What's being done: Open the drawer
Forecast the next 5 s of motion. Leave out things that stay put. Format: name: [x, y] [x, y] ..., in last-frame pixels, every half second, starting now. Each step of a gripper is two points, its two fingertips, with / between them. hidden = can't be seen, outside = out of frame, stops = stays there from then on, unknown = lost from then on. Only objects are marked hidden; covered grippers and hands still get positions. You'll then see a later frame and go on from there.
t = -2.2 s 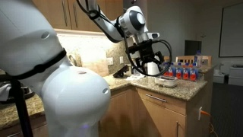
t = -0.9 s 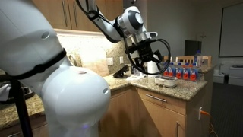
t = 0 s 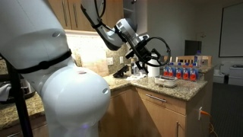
gripper: [162, 65]/[150, 72] [167, 64]/[156, 73] [165, 70]/[156, 81] [160, 77]/[152, 87] [155, 81]/[149, 91] [154, 85]/[149, 95] [156, 86]/[150, 97] [148, 93]/[145, 105] [143, 101]/[145, 113] [139, 100]/[143, 110] [141, 94]/[145, 104]

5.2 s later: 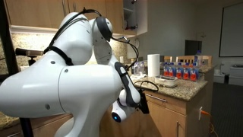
gripper: [145, 90]/[147, 100] [150, 88]/[151, 98] [155, 94]/[154, 104] [156, 97]/[156, 107] [159, 96]/[159, 105] [160, 99]/[160, 109] [159, 99]/[159, 108] [158, 98]/[158, 108] [157, 96]/[157, 105] [157, 96]/[157, 101] [158, 96]/[158, 97]

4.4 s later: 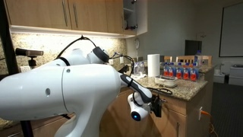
gripper: [157, 96]/[157, 102] [158, 96]/[158, 98] [157, 96]/[157, 97] [157, 96]/[157, 97] [157, 96]/[157, 98] [157, 96]/[157, 98] [157, 96]/[157, 98] [156, 97]/[156, 98] [151, 100]/[151, 101] [142, 100]/[142, 104] [133, 101]/[133, 109]

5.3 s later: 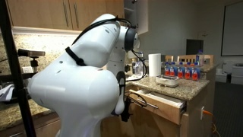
gripper: [133, 103]/[132, 113] [126, 106]/[123, 117] [130, 99]/[124, 108] [135, 100]/[127, 107] [137, 99]/[128, 105] [144, 101]/[135, 106] [150, 102]/[141, 108] [151, 103]/[143, 109] [148, 103]/[141, 109] [147, 103]/[140, 110] [145, 104]/[138, 111]

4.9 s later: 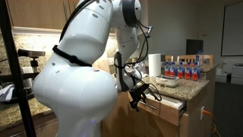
wooden drawer with metal handle: [156, 106] [156, 106] [155, 107] [154, 108] [153, 108] [152, 109] [151, 110] stops
gripper: [145, 104]/[138, 111] [144, 105]/[136, 112] [141, 107]/[133, 114] [138, 107]/[130, 114] [136, 108]/[129, 115] [133, 109]/[125, 118] [131, 111]/[123, 120] [129, 112]/[121, 121] [128, 112]/[120, 121] [126, 111]/[118, 120] [121, 108]/[112, 116]

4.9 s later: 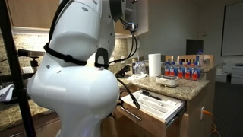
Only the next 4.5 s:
gripper: [124, 109]/[115, 117] [117, 104]/[108, 111] [123, 95]/[113, 99] [126, 94]/[116, 96] [127, 94]/[116, 95] [131, 81]/[119, 83] [143, 76]/[129, 78] stops

